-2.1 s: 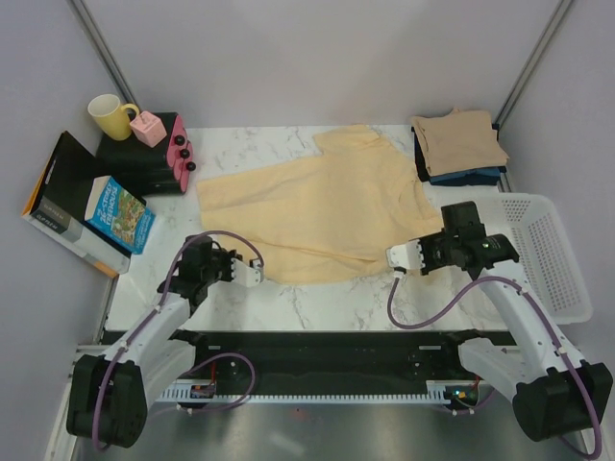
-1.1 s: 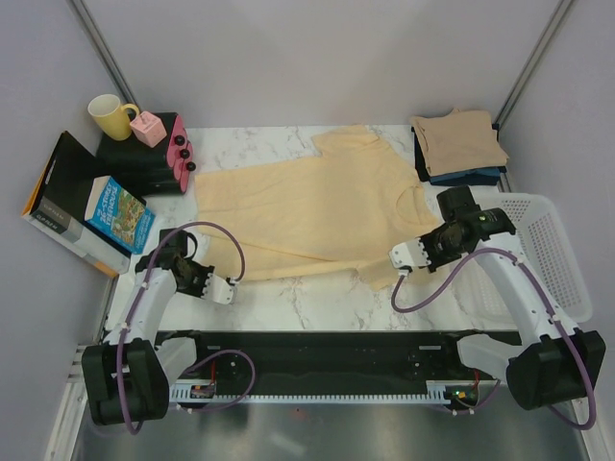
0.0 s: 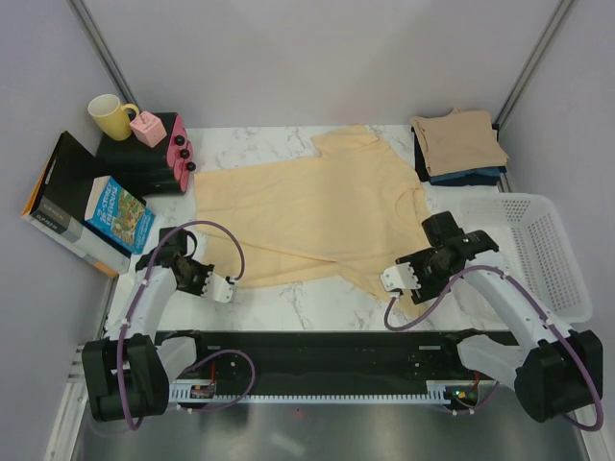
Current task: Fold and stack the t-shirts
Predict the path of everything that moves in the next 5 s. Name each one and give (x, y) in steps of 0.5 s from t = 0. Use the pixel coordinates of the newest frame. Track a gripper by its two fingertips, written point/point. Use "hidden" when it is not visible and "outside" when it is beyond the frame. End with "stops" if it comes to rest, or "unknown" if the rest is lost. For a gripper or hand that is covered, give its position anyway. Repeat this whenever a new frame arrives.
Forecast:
pale yellow t-shirt: (318, 218) (318, 218) (318, 218) (316, 213) (316, 214) (316, 211) (313, 205) stops
robot's left gripper: (194, 279)/(194, 279) (194, 279)/(194, 279) (194, 278)/(194, 278) (195, 273)/(195, 273) (190, 277)/(190, 277) (185, 268)/(185, 268) (185, 265)/(185, 265) (189, 252)/(189, 252) (189, 244)/(189, 244) (190, 242)/(190, 242) (193, 239)/(193, 239)
robot's right gripper: (423, 292)/(413, 269) (419, 288)/(410, 265) (415, 284)/(414, 279) (424, 247)/(424, 247) (430, 247)/(430, 247) (426, 226)/(426, 226) (414, 205)/(414, 205) (407, 197)/(407, 197) (402, 195)/(402, 195) (397, 187)/(397, 187) (396, 189)/(395, 187)

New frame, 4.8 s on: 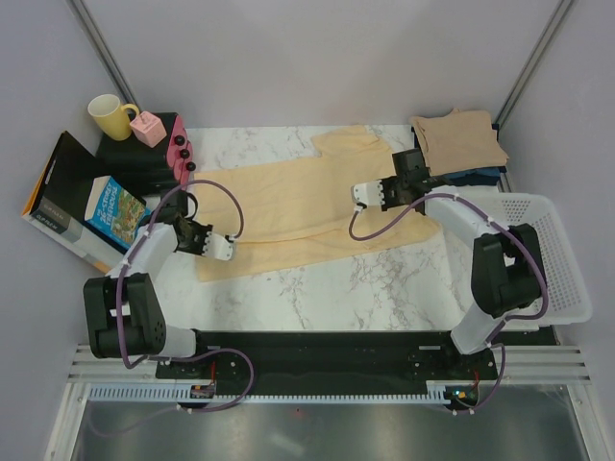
robot's left gripper: (192, 241)/(192, 241) (193, 232)/(190, 246) (185, 214)/(183, 236) (193, 216)/(190, 238) (195, 218)/(192, 240) stops
robot's right gripper: (396, 189)/(396, 188) (398, 187)/(397, 172) (401, 203)/(400, 191) (381, 242)/(379, 234) (376, 240)/(373, 233) (376, 244)/(373, 236) (375, 245)/(373, 239) (374, 242)/(374, 242) (373, 226)/(373, 226) stops

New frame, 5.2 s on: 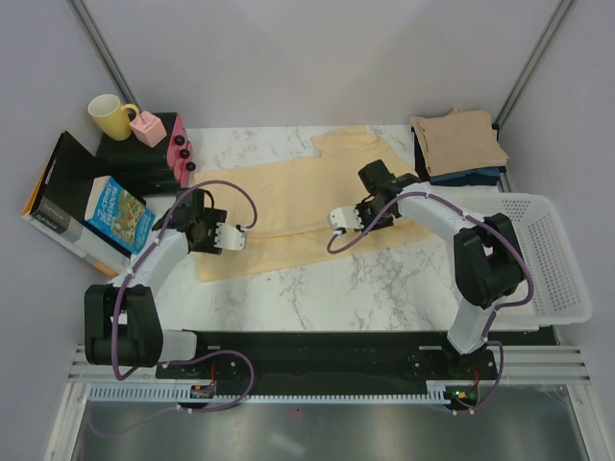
robot's left gripper: (198, 216)/(196, 238) (199, 216)/(197, 238) (200, 218)/(198, 240) (202, 215)/(199, 238) (202, 214)/(199, 237) (215, 220)/(215, 221) (224, 243)/(224, 243) (241, 253)/(241, 253) (255, 221)/(270, 246) (253, 141)/(283, 159) (225, 220)/(254, 230)
robot's right gripper: (373, 224)/(373, 224) (364, 205)/(364, 205) (355, 187)/(355, 187) (342, 179)/(342, 179) (346, 183)/(345, 168) (381, 186)/(381, 186) (404, 206)/(404, 206) (407, 212)/(407, 212) (396, 214)/(411, 189) (368, 172)/(392, 149) (365, 157)/(394, 135)

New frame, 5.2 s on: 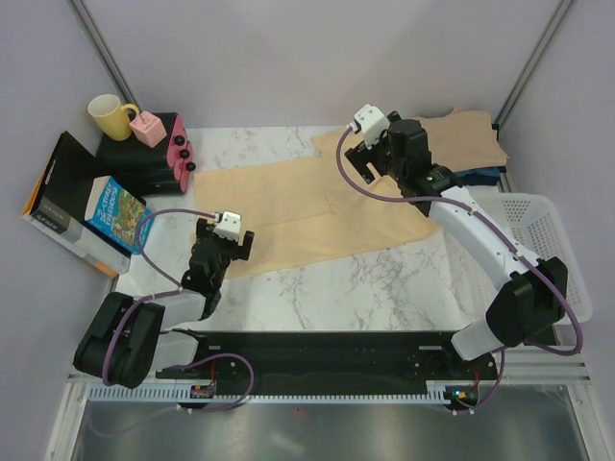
robot's left gripper: (215, 223)/(245, 231) (210, 213)/(239, 221) (211, 217)/(239, 224) (211, 217)/(239, 224) (211, 217)/(239, 224) (211, 217)/(239, 224) (211, 217)/(239, 224) (211, 208)/(239, 217) (204, 154)/(230, 178) (260, 221)/(263, 255) (256, 258)/(252, 290)
robot's right gripper: (362, 161)/(389, 137) (351, 166)/(376, 140) (350, 167)/(373, 141) (349, 170)/(371, 143) (351, 167)/(371, 139) (351, 167)/(371, 139) (355, 170)/(375, 143) (362, 176)/(384, 150) (390, 183)/(415, 159) (403, 236)/(406, 204) (410, 252)/(405, 221)

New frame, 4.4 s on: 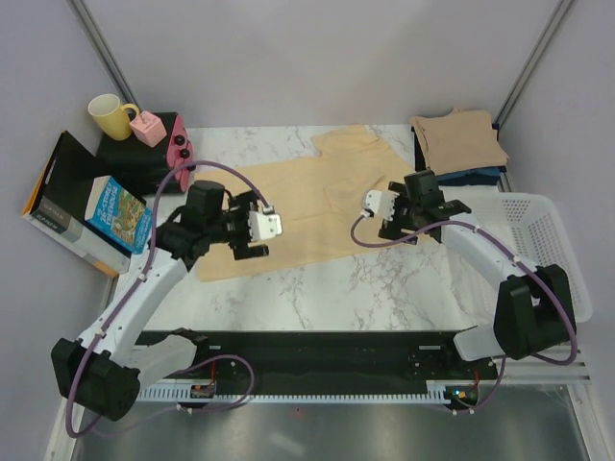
pale yellow t-shirt: (316, 206) (316, 206) (316, 206) (317, 206) (319, 222) (321, 243) stops
robot's left gripper: (257, 208)/(263, 243) (257, 257)/(253, 289) (250, 264)/(243, 294) (246, 270)/(246, 270) (237, 284)/(237, 284) (233, 296)/(221, 323) (241, 215)/(238, 250) (210, 164)/(225, 187) (212, 173)/(228, 195) (210, 178)/(223, 200) (212, 184)/(223, 206)
robot's right gripper: (400, 231)/(407, 200) (410, 251)/(405, 220) (406, 252)/(401, 222) (401, 230)/(401, 227) (408, 250)/(408, 250) (419, 304)/(403, 274) (380, 232)/(384, 198) (364, 154)/(384, 135) (372, 167)/(391, 157) (373, 164)/(390, 156) (371, 170)/(386, 162)

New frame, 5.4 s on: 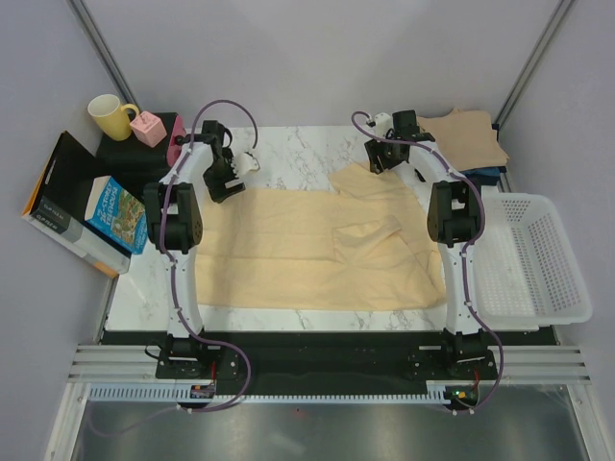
pale yellow t-shirt: (321, 244) (321, 244) (318, 241) (318, 241) (317, 240) (313, 243) (307, 256) (303, 264) stops
robot's left gripper: (212, 179)/(221, 202) (212, 180)/(218, 200) (216, 189)/(216, 189) (215, 190)/(215, 190) (212, 184)/(212, 184) (206, 190)/(206, 190) (192, 208)/(192, 208) (190, 215)/(190, 215) (194, 241)/(194, 241) (190, 246)/(190, 246) (188, 243)/(185, 258)
robot's right gripper: (371, 171)/(385, 163) (371, 171)/(384, 164) (375, 170)/(376, 169) (382, 169)/(382, 169) (384, 150)/(384, 150) (387, 154)/(387, 154) (397, 200)/(397, 200) (394, 247)/(394, 247) (391, 256)/(391, 256) (392, 271)/(392, 271) (394, 292)/(387, 269)

